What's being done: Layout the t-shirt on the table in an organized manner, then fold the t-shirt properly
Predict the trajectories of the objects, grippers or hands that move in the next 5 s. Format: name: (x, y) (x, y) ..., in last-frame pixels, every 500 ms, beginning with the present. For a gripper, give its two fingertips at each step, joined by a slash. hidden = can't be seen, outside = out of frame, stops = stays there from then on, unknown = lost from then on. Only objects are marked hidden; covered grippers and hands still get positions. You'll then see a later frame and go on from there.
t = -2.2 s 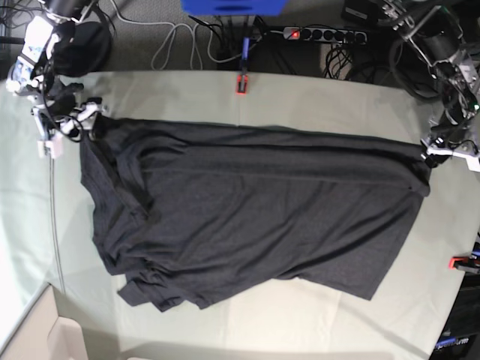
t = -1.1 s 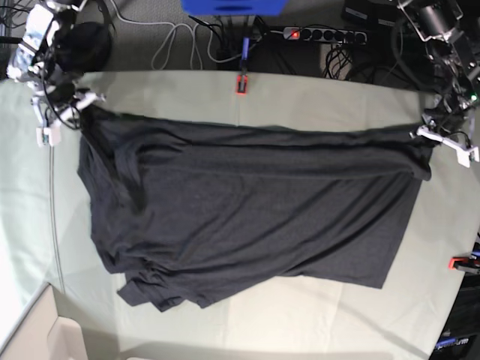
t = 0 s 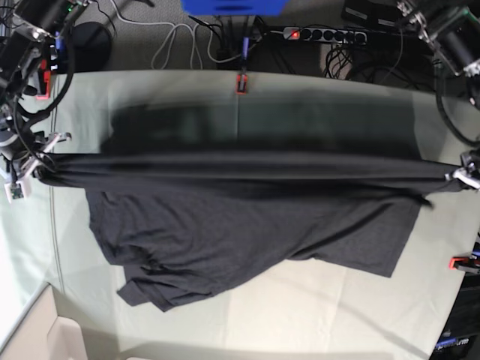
dark grey t-shirt: (240, 212) (240, 197) (239, 182) (238, 179) stops
robot's left gripper: (463, 182)/(462, 182) (454, 164)/(453, 165) (444, 124)/(443, 124) (441, 114)/(440, 114) (470, 121)/(453, 126) (464, 237)/(447, 244) (421, 246)/(404, 253) (420, 224)/(402, 230) (410, 225)/(409, 225) (413, 223)/(412, 223) (428, 221)/(427, 221)
robot's right gripper: (38, 168)/(36, 168) (40, 149)/(38, 149) (60, 107)/(59, 107) (61, 98)/(59, 98) (35, 94)/(17, 92) (28, 109)/(10, 106) (28, 111)/(9, 109) (28, 112)/(9, 109) (41, 155)/(22, 153) (68, 206)/(51, 205) (99, 222)/(82, 221)

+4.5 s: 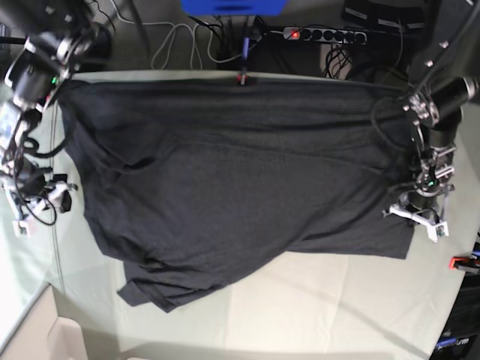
dark grey t-shirt: (239, 177) (240, 177) (241, 178) (241, 178) (240, 177) (237, 171) (235, 160) (233, 149) (230, 142) stops
robot's left gripper: (413, 223)/(412, 223) (428, 221)/(427, 221) (425, 221)/(424, 222) (421, 219)/(420, 220) (429, 232)/(428, 232) (430, 224)/(428, 224) (437, 215)/(436, 215) (446, 181)/(445, 181) (433, 154)/(432, 154) (423, 144)/(422, 144) (420, 136)/(419, 137)
robot's right gripper: (68, 206)/(51, 205) (99, 222)/(82, 221) (103, 225)/(84, 222) (108, 221)/(101, 221) (80, 222)/(77, 222) (57, 209)/(55, 208) (55, 186)/(52, 186) (58, 132)/(56, 132) (66, 107)/(64, 107) (65, 102)/(63, 102) (67, 95)/(64, 95)

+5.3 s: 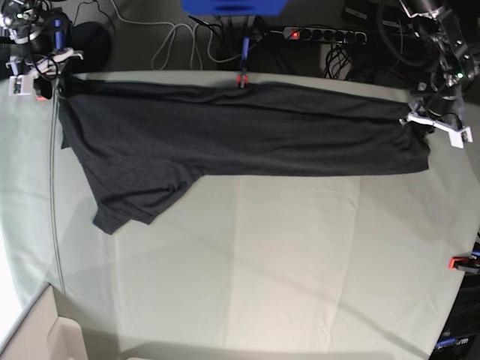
dark grey t-shirt: (227, 138) (227, 138) (227, 138) (227, 138) (228, 138) (229, 137) (238, 134) (241, 124) stops
robot's left gripper: (423, 132)/(416, 136) (426, 126)/(417, 130) (425, 125)/(416, 129) (425, 124)/(417, 128) (424, 125)/(416, 129) (425, 125)/(417, 129) (426, 125)/(417, 129) (430, 125)/(421, 129) (431, 124)/(422, 128) (443, 121)/(420, 130) (437, 129)/(415, 140)
robot's right gripper: (66, 95)/(50, 95) (21, 108)/(3, 104) (69, 198)/(49, 197) (112, 200)/(92, 201) (111, 203)/(102, 203) (90, 199)/(89, 200) (93, 160)/(91, 160) (63, 122)/(61, 122) (73, 114)/(72, 114) (83, 104)/(71, 104) (85, 102)/(70, 102)

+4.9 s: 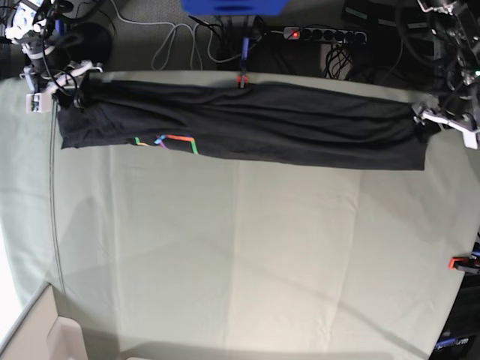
dark grey t-shirt: (241, 122) (241, 122) (241, 122) (240, 124) (211, 123) (197, 122) (190, 122) stops
robot's left gripper: (442, 129)/(419, 139) (421, 142)/(398, 151) (409, 138)/(407, 139) (405, 157)/(402, 158) (306, 149)/(303, 148) (236, 131)/(233, 129) (206, 132)/(203, 131) (210, 140)/(195, 131) (213, 139)/(193, 125) (184, 113)/(169, 95) (256, 154)/(236, 136)
robot's right gripper: (85, 103)/(70, 103) (86, 101)/(70, 100) (85, 102)/(70, 101) (86, 103)/(70, 103) (95, 104)/(79, 104) (94, 103)/(78, 103) (94, 104)/(78, 104) (94, 104)/(78, 104) (93, 104)/(77, 104) (91, 104)/(76, 104) (66, 110)/(50, 110)

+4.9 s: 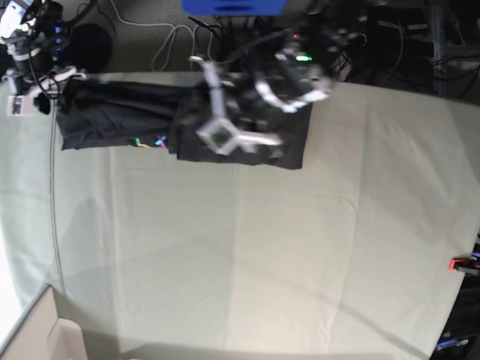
dark grey t-shirt: (189, 122) (189, 122) (189, 122) (189, 122) (189, 122) (193, 123) (196, 125) (201, 127) (213, 128) (233, 129) (248, 129)
robot's left gripper: (216, 143)/(197, 123) (343, 148)/(322, 139) (365, 141)/(346, 137) (365, 143)/(345, 139) (366, 146)/(346, 143) (366, 149)/(346, 146) (375, 148)/(355, 145) (412, 135)/(394, 135) (413, 126)/(395, 127) (437, 116)/(419, 118) (439, 109)/(422, 112)
robot's right gripper: (66, 110)/(50, 109) (61, 120)/(36, 116) (71, 126)/(46, 120) (81, 124)/(59, 116) (81, 116)/(68, 112) (91, 116)/(87, 116) (89, 145)/(84, 145) (114, 138)/(109, 139) (152, 146)/(147, 147) (251, 147)/(246, 149) (281, 143)/(277, 146)

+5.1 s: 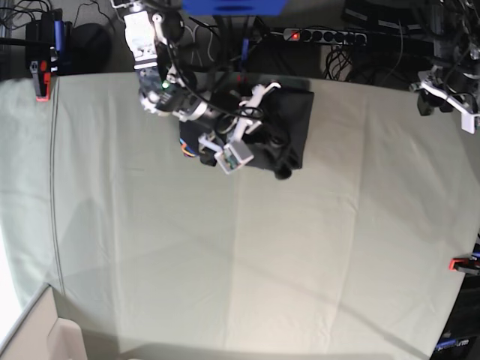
dark grey t-shirt: (248, 128) (250, 128) (251, 127) (250, 124) (250, 124) (249, 124) (248, 125) (249, 126) (239, 143) (214, 149) (202, 153)
robot's left gripper: (440, 109)/(422, 111) (439, 110)/(422, 112) (433, 114)/(415, 116) (437, 121)/(418, 123) (434, 118)/(415, 119) (350, 129)/(319, 123) (306, 136)/(279, 131) (294, 131)/(287, 130) (286, 170)/(280, 165) (217, 195)/(214, 186) (187, 190)/(188, 182)
robot's right gripper: (282, 139)/(278, 142) (294, 142)/(266, 164) (270, 113)/(242, 134) (302, 92)/(281, 112) (256, 129)/(228, 148) (140, 114)/(111, 121) (102, 106)/(74, 108) (100, 107)/(72, 109) (87, 105)/(59, 106) (40, 93)/(15, 88) (31, 88)/(6, 82)

